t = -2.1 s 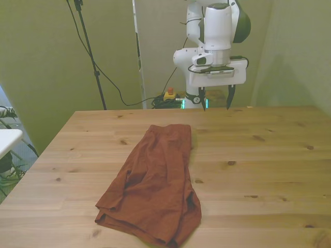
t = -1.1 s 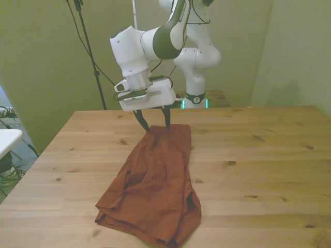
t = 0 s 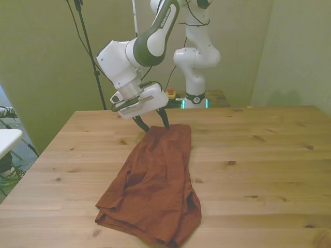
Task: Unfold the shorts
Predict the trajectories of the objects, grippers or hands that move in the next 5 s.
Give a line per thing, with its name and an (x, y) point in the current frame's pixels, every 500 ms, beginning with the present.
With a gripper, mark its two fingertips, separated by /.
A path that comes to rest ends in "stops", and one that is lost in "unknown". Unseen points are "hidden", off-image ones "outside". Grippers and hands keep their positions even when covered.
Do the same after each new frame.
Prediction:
rust-orange shorts: (157, 188) (158, 188) (159, 188) (159, 188) (159, 188) (161, 185) (164, 184) (168, 183) (175, 182) stops
gripper: (150, 131)/(167, 127) (153, 132)/(170, 126) (156, 130)/(166, 127) (159, 129)/(163, 128) (162, 123)/(162, 123) (173, 115)/(173, 115) (201, 116)/(201, 116) (230, 126)/(230, 126) (243, 123)/(243, 123) (248, 118)/(253, 115) (221, 115)/(235, 111)

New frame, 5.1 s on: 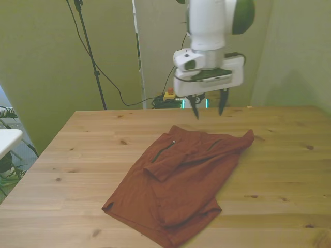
rust-orange shorts: (176, 182) (176, 182) (176, 182) (176, 182) (176, 182) (176, 182) (176, 182) (177, 182) (186, 184) (197, 188) (203, 191)
gripper: (202, 116)/(220, 113) (146, 136)/(169, 137) (139, 154)/(158, 156) (149, 167)/(168, 171) (153, 170)/(169, 172) (157, 170)/(163, 171) (160, 171)/(160, 171) (192, 169)/(192, 169) (242, 177)/(242, 177) (274, 195)/(274, 195) (296, 205)/(303, 204)

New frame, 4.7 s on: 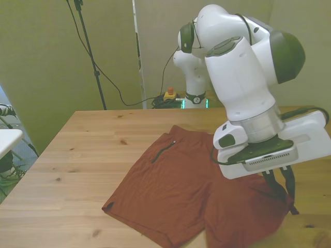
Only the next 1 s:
gripper: (287, 199)/(287, 199) (281, 206)/(296, 205) (213, 168)/(240, 172)

